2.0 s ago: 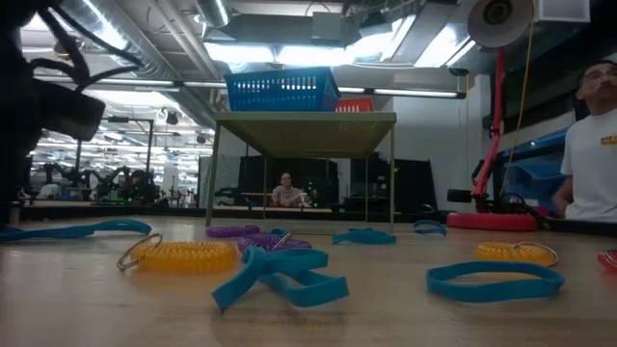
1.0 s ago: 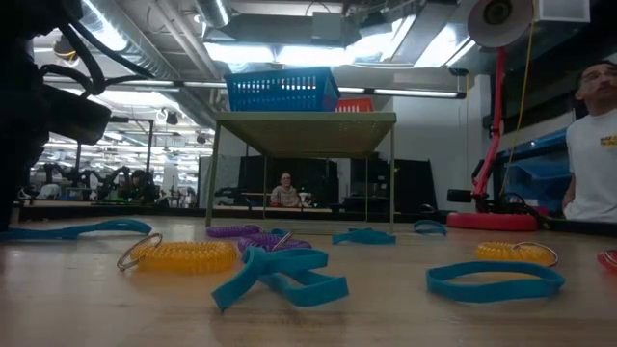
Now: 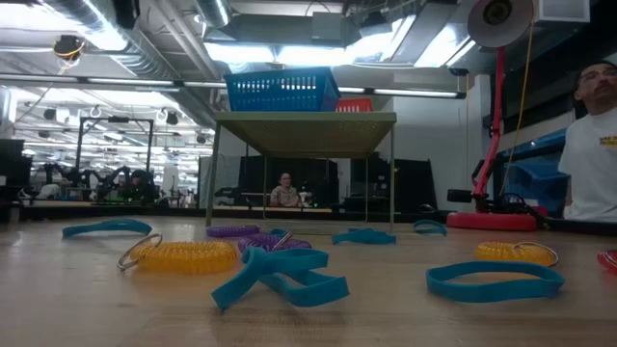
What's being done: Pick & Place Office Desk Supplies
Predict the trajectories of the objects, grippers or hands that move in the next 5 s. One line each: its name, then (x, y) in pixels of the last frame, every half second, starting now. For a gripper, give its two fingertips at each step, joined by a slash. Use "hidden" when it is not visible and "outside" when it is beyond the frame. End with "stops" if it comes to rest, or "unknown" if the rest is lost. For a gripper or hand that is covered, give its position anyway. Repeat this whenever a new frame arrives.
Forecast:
teal rubber band: hidden hidden (286, 54) (282, 71) hidden hidden hidden hidden hidden hidden hidden
left gripper: outside outside (286, 50)/(289, 53) (279, 67)/(281, 68) outside outside outside (137, 62)/(137, 79) (73, 179)/(81, 175) (94, 208)/(101, 204) (104, 230)/(113, 227)

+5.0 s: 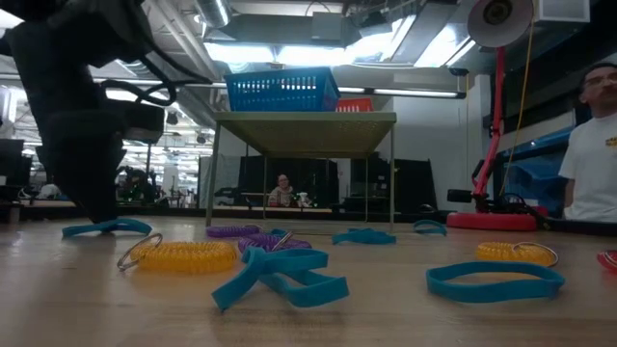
teal rubber band: (107, 228) (129, 180) (150, 132) (184, 91) (225, 54) (258, 25) hidden hidden hidden hidden hidden
left gripper: (104, 230)/(113, 227) (129, 179)/(136, 178) (154, 128)/(160, 128) (188, 86)/(193, 87) (228, 50)/(231, 53) (262, 21)/(262, 26) (269, 18)/(269, 28) (275, 15)/(275, 30) (280, 13)/(279, 31) outside outside

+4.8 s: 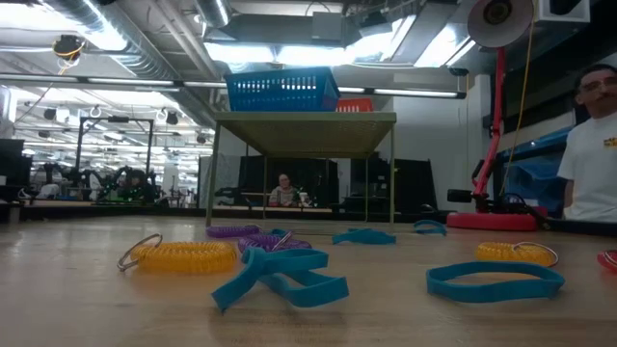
teal rubber band: (266, 272) (266, 272) (266, 272) (266, 272) (266, 272) (261, 270) (253, 239) (310, 111) (341, 35) (331, 39) (320, 42)
left gripper: outside (138, 84)/(149, 79) (179, 129)/(204, 130) (221, 175)/(259, 181) (214, 201)/(263, 205) (226, 262)/(273, 250) (211, 265)/(260, 254) (300, 107)/(323, 102) (349, 16)/(356, 16) (336, 26)/(342, 26) (323, 37)/(328, 37)

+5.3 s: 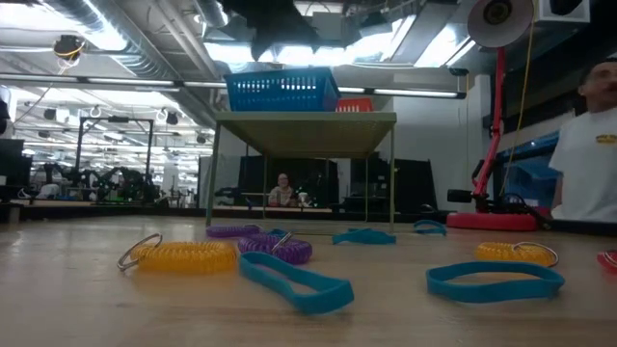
left gripper: (315, 43)/(320, 43) (306, 50)/(307, 58) (299, 55)/(296, 69) outside outside outside outside (251, 44)/(297, 47) (246, 125)/(294, 124) (242, 207)/(291, 201) (245, 261)/(286, 254)

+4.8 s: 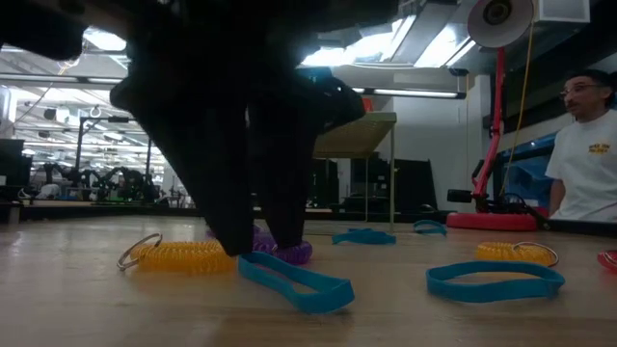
teal rubber band: (297, 283) (295, 274) (294, 266) hidden hidden hidden hidden hidden hidden hidden hidden
left gripper: (239, 255)/(289, 248) (253, 269)/(282, 264) (264, 280)/(276, 277) outside outside outside outside outside outside outside outside

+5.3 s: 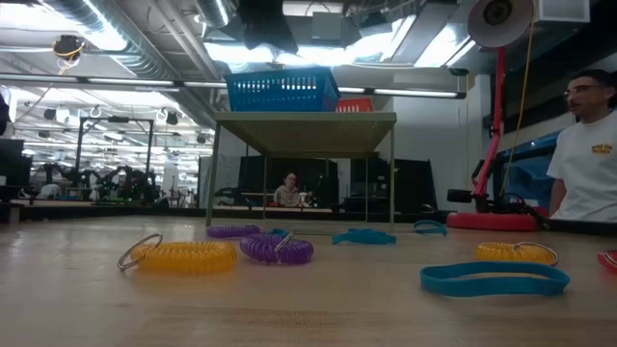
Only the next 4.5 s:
left gripper: (292, 51)/(297, 50) outside outside outside outside (201, 41)/(200, 64) (213, 39)/(211, 62) (218, 29)/(215, 52) stops
right gripper: outside outside outside outside outside outside outside (499, 92)/(530, 94) (483, 139)/(510, 142) (470, 176)/(495, 180)

